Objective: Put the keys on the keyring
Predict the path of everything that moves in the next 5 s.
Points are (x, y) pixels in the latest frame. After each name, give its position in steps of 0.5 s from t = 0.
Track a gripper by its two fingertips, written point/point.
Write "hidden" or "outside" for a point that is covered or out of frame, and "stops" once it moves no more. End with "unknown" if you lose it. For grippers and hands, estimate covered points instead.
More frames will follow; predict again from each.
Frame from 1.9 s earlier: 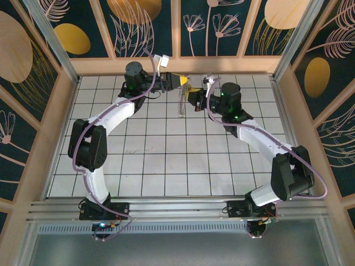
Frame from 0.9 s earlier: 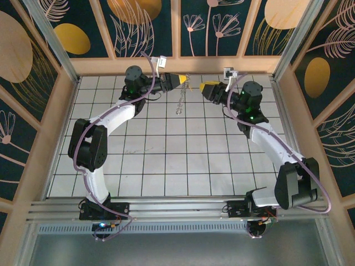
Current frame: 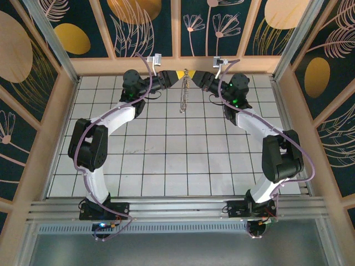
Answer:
robot's left gripper: (184, 72)/(184, 72) (184, 72)/(184, 72) (184, 73)/(184, 73) (184, 73)/(184, 73) (180, 75)/(182, 74) (181, 64)/(183, 65) (183, 73)/(185, 73) stops

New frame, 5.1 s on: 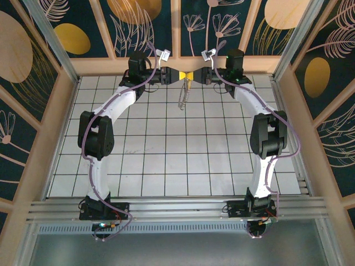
metal keyring plate: (185, 93) (185, 95) (185, 95) (187, 100) (188, 98) (189, 98) (188, 96) (189, 95) (185, 92) (182, 90) (192, 99)
key with yellow tag: (189, 84) (189, 84) (189, 84) (187, 90) (189, 89) (191, 89) (191, 87) (192, 86) (190, 86) (189, 86) (195, 89)
robot's left gripper: (185, 74)/(185, 74) (185, 74)/(185, 74) (186, 75)/(186, 75) (187, 82)/(187, 82) (186, 78)/(186, 78) stops
robot's right gripper: (187, 75)/(187, 75) (186, 75)/(186, 75) (186, 75)/(186, 75) (189, 78)/(190, 77) (199, 91)/(203, 90) (187, 95)/(193, 92) (188, 91)/(194, 88) (190, 90)/(190, 90) (188, 92)/(188, 92) (182, 93)/(182, 93) (193, 98)/(197, 95)

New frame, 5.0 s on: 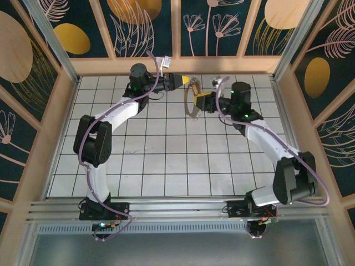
metal keyring plate: (192, 99) (189, 98) (185, 95) (186, 96) (187, 98) (188, 98) (188, 97) (186, 98) (189, 98) stops
key with yellow tag: (195, 89) (188, 90) stops
robot's right gripper: (193, 98)/(197, 95) (200, 84)/(204, 83) (198, 82)/(199, 81) (192, 79)/(194, 79) (190, 78)/(192, 77) (190, 78)/(191, 77) (190, 78)/(191, 77) (190, 79)/(192, 79) (191, 79)/(193, 79) (190, 79)/(191, 79) (189, 78)/(189, 78)

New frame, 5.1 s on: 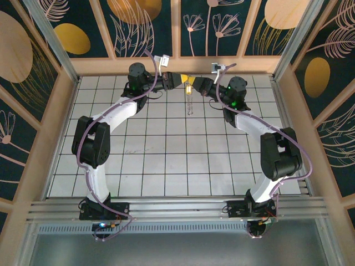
robot's left gripper: (188, 77)/(188, 77) (187, 76)/(187, 76) (185, 75)/(187, 76) (183, 67)/(184, 69) (184, 74)/(186, 75) (184, 76)/(186, 77) (186, 79)/(187, 79) (187, 79)/(187, 79) (187, 80)/(187, 80) (187, 80)/(187, 80) (189, 75)/(189, 75)
robot's right gripper: (189, 78)/(189, 78) (188, 78)/(188, 78) (191, 75)/(191, 75) (193, 75)/(193, 75) (190, 77)/(190, 77) (189, 78)/(189, 78) (188, 77)/(188, 77) (187, 78)/(187, 78) (187, 78)/(188, 77) (197, 85)/(199, 83) (192, 95)/(196, 91)

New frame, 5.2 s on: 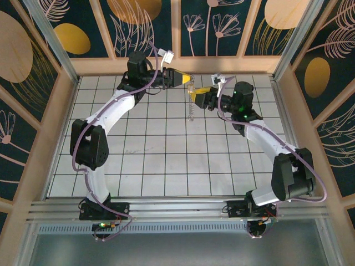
key with yellow tag: (192, 90) (192, 90) (192, 90) (192, 90) (192, 91) (193, 90) (195, 88) (197, 86) (196, 85) (197, 88) (196, 85)
robot's right gripper: (191, 94)/(195, 90) (190, 92)/(194, 87) (187, 92)/(190, 88) (189, 91)/(189, 91) (190, 92)/(190, 92) (192, 92)/(192, 92) (195, 86)/(195, 86) (196, 84)/(196, 84) (195, 82)/(195, 82) (196, 88)/(196, 88) (196, 81)/(196, 81)

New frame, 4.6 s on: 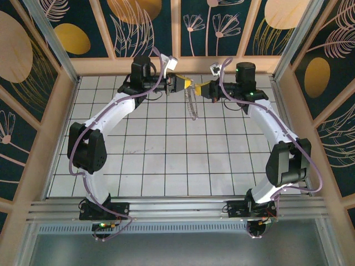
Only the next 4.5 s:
metal keyring plate: (191, 100) (190, 98) (190, 97) (185, 97) (180, 94) (175, 110) (173, 120) stops
key with yellow tag: (197, 88) (196, 84) (196, 83) (192, 85) (184, 87) (180, 117) (176, 136) (173, 137) (169, 138) (168, 139)
robot's left gripper: (190, 82)/(190, 82) (190, 82)/(190, 82) (187, 81)/(190, 83) (169, 78)/(173, 79) (163, 76)/(168, 77) (162, 82)/(167, 83) (163, 85)/(167, 86) (163, 85)/(167, 86) (153, 86)/(165, 88) (109, 103)/(129, 102)
robot's right gripper: (196, 88)/(196, 88) (196, 82)/(196, 81) (195, 81)/(195, 81) (190, 82)/(190, 82) (183, 85)/(183, 85) (179, 125)/(179, 125) (175, 138)/(176, 137) (166, 146)/(168, 144) (179, 121)/(187, 115) (230, 97)/(247, 100)

